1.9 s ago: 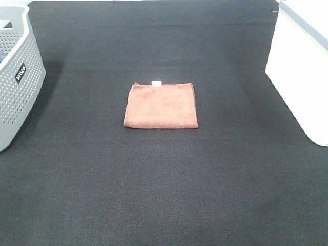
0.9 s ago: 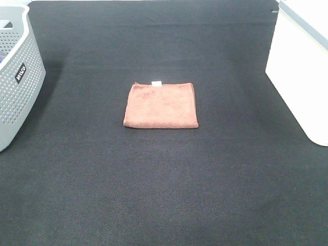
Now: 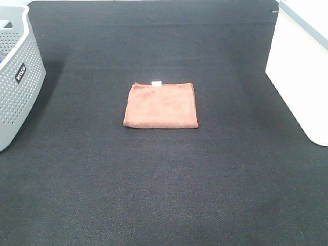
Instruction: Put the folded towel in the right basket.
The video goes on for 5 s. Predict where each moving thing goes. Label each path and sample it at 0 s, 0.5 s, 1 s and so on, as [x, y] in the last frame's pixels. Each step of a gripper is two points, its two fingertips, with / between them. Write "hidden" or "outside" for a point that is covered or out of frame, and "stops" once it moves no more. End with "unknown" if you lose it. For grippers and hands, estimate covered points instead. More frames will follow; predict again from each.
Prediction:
black robot gripper: outside outside outside outside outside outside outside [210, 57]/[242, 61] [197, 77]/[225, 84] [184, 98]/[208, 108] [174, 100]/[193, 103]

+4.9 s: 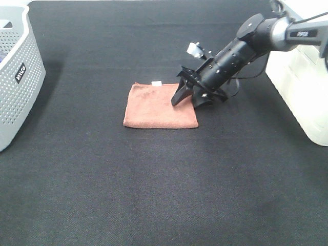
folded orange towel: [161, 106] [165, 91] [191, 37] hidden hidden hidden hidden hidden hidden hidden hidden
black robot gripper: [173, 105]/[194, 107] [176, 73]/[183, 75] outside outside outside outside outside outside outside outside outside

